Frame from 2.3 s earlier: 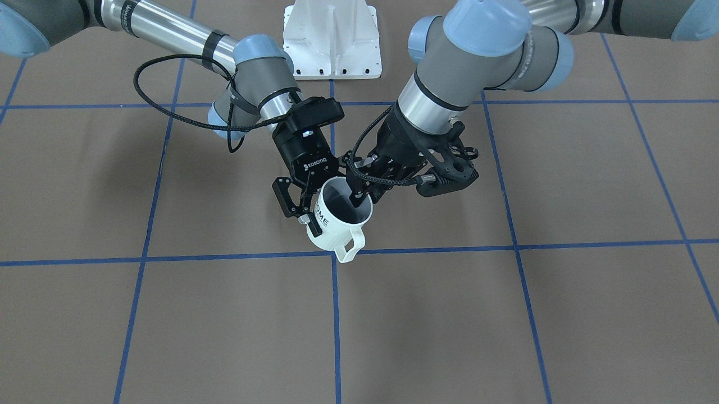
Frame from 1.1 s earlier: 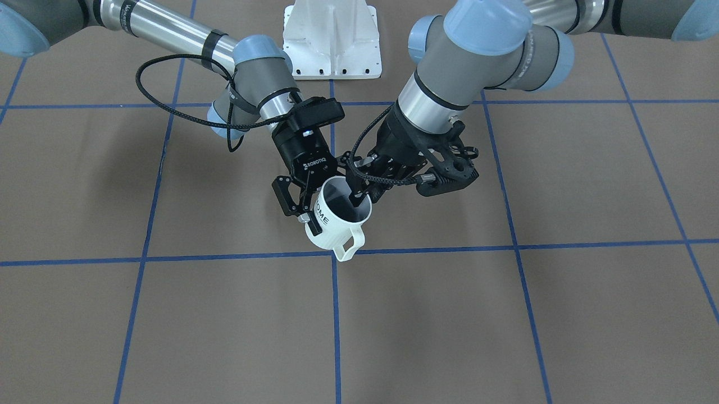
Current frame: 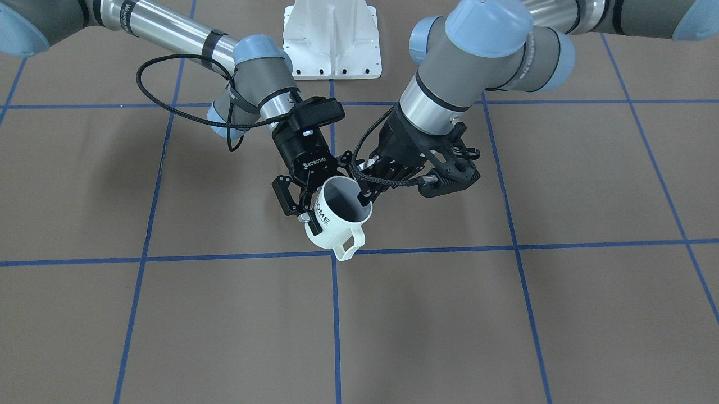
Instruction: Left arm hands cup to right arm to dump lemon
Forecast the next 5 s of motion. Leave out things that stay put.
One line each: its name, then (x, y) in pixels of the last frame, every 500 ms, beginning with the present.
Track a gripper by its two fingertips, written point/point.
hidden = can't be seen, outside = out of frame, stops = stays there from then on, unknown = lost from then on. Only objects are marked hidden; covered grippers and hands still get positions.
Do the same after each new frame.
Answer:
white mug: (338, 217) (339, 218) (339, 219) (340, 220) (346, 221) (352, 222) (361, 224) (381, 222) (447, 202) (513, 182) (559, 169)
robot's left gripper: (365, 201)/(363, 201) (365, 202)/(364, 202) (365, 202)/(363, 202) (365, 202)/(364, 202) (368, 203)/(366, 203) (377, 205)/(376, 205) (387, 206)/(385, 206) (413, 207)/(412, 207) (471, 183)/(469, 183) (542, 167)/(540, 167) (592, 159)/(590, 159)
robot's right gripper: (362, 217)/(322, 236) (360, 214)/(317, 234) (356, 205)/(313, 225) (353, 186)/(312, 207) (330, 176)/(286, 197) (308, 204)/(260, 226) (267, 210)/(214, 232) (181, 204)/(122, 222) (82, 203)/(16, 225) outside outside

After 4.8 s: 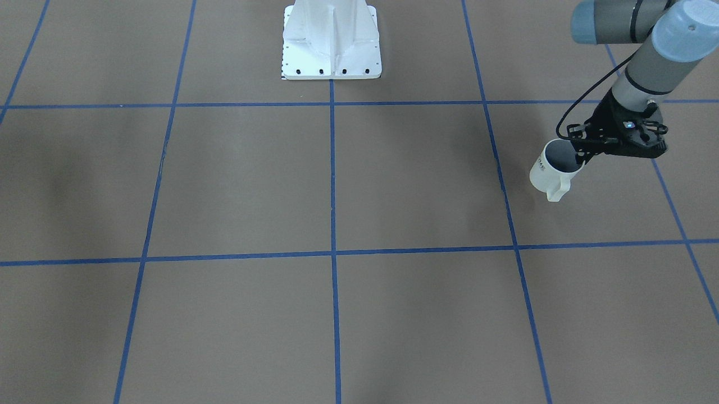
white mug: (556, 168) (564, 171) (571, 174) stops
robot's left gripper: (579, 161)/(578, 161) (598, 163)/(596, 162) (601, 169)/(591, 168) (655, 170)/(612, 165) outside/(709, 145) outside outside outside outside outside outside

